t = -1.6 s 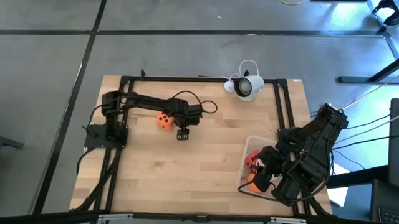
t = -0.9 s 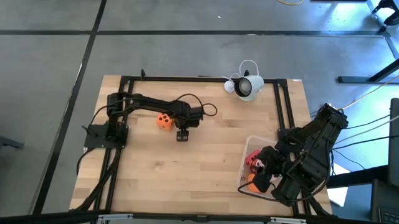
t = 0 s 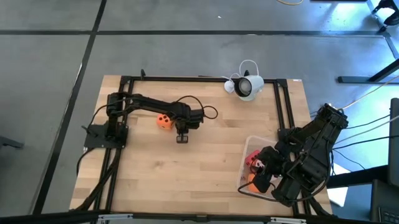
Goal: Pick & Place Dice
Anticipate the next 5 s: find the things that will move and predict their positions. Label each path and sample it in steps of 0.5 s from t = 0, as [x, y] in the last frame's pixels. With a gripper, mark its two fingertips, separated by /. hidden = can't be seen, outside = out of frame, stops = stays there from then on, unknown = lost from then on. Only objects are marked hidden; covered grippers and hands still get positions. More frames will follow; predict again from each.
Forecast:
robot's left gripper: [182, 128]/[182, 128] [188, 130]/[188, 130] [215, 130]/[215, 131] [219, 140]/[219, 140] [217, 147]/[217, 147] [217, 147]/[217, 148] [217, 147]/[217, 147] [217, 147]/[217, 147] [217, 146]/[217, 147] [218, 144]/[216, 148] [216, 144]/[212, 149]
robot's right gripper: [252, 166]/[258, 159] [248, 162]/[254, 154] [246, 161]/[251, 152] [229, 159]/[233, 147] [221, 158]/[227, 143] [214, 158]/[219, 142] [210, 155]/[213, 142] [211, 151]/[212, 146] [212, 148]/[213, 145] [214, 151]/[215, 148] [217, 149]/[218, 146]

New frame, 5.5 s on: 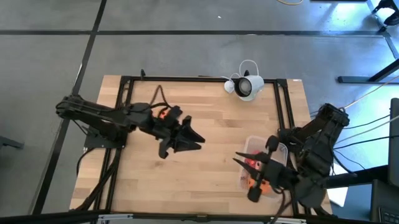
pink die: [264, 166] [264, 166] [264, 166] hidden hidden hidden [272, 156] stops
robot's left gripper: [205, 142]/[201, 148] [185, 136]/[183, 142] [178, 131]/[179, 136] [175, 133]/[177, 139] [173, 137]/[174, 143] [173, 136]/[174, 142] [173, 136]/[174, 141] [173, 135]/[174, 141] [173, 135]/[174, 141] [172, 131]/[175, 137] [158, 117]/[163, 123]
robot's right gripper: [233, 157]/[234, 153] [252, 167]/[253, 165] [265, 166]/[267, 164] [259, 164]/[261, 163] [253, 170]/[254, 168] [252, 176]/[254, 174] [253, 177]/[254, 175] [253, 178]/[255, 175] [250, 181]/[257, 170] [240, 166]/[244, 156] [240, 163]/[243, 152]

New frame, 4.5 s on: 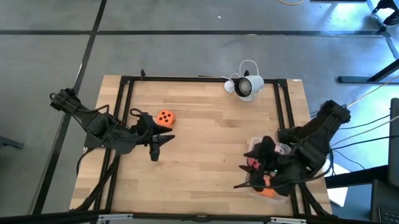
robot's left gripper: [172, 131]/[175, 137] [158, 117]/[163, 123] [165, 114]/[169, 124] [165, 111]/[167, 121] [167, 118]/[166, 128] [163, 114]/[163, 123] [163, 119]/[163, 130] [163, 115]/[163, 129] [163, 111]/[161, 123] [163, 114]/[162, 121] [161, 115]/[161, 122]

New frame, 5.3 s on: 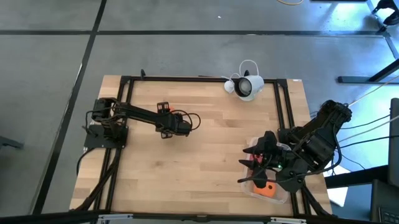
orange die: [168, 117] hidden [196, 125] [206, 127] [205, 133] [205, 137] [205, 142] [205, 146] [204, 149] [203, 149] [205, 158]
robot's left gripper: [161, 115]/[162, 122] [173, 120]/[174, 126] [186, 127]/[188, 132] [196, 123]/[197, 127] [197, 134]/[197, 138] [197, 136]/[197, 138] [197, 143]/[197, 145] [197, 144]/[197, 145] [196, 145]/[196, 146] [195, 142]/[195, 148] [194, 139]/[193, 145]
robot's right gripper: [239, 161]/[243, 151] [239, 158]/[243, 149] [238, 152]/[242, 142] [231, 147]/[235, 133] [220, 145]/[222, 123] [213, 152]/[212, 130] [208, 156]/[205, 135] [206, 149]/[205, 138] [204, 149]/[204, 139] [205, 150]/[205, 140] [210, 160]/[211, 152]

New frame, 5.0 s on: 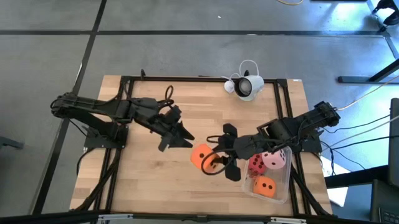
orange die: [205, 158] [227, 154] [257, 160] [261, 169] [264, 177] [262, 178] [261, 178] [259, 178] [258, 178] [261, 179] [261, 177]
robot's left gripper: [194, 139]/[193, 145] [186, 129]/[184, 136] [164, 111]/[164, 117] [164, 103]/[167, 114] [155, 113]/[156, 122] [153, 118]/[154, 127] [155, 121]/[155, 129] stops
robot's right gripper: [210, 160]/[211, 152] [230, 155]/[232, 149] [260, 159]/[263, 154] [271, 177]/[275, 172] [270, 180]/[273, 176] [267, 180]/[270, 177] [266, 180]/[269, 178] [264, 180]/[266, 178] [259, 179]/[262, 176] [259, 185]/[266, 176] [262, 182]/[271, 171]

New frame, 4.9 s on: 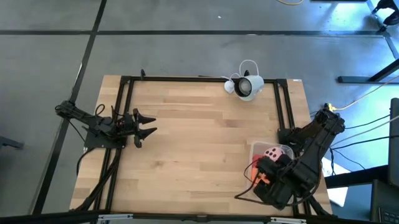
clear plastic bin: [270, 174] [270, 174] [270, 174] [270, 174] [270, 174] [270, 174] [270, 174] [270, 174] [270, 174] [274, 167] [275, 167]
orange die: hidden hidden hidden [269, 190] [269, 190] [269, 190] [269, 190] [269, 190] [269, 190] [276, 184] [277, 184]
robot's right gripper: [260, 184]/[269, 173] [250, 163]/[257, 153] [240, 124]/[246, 115] [228, 118]/[232, 109] [228, 119]/[229, 111] [245, 116]/[245, 109] [253, 118]/[253, 112] [250, 123]/[250, 118] [247, 128]/[247, 125] stops

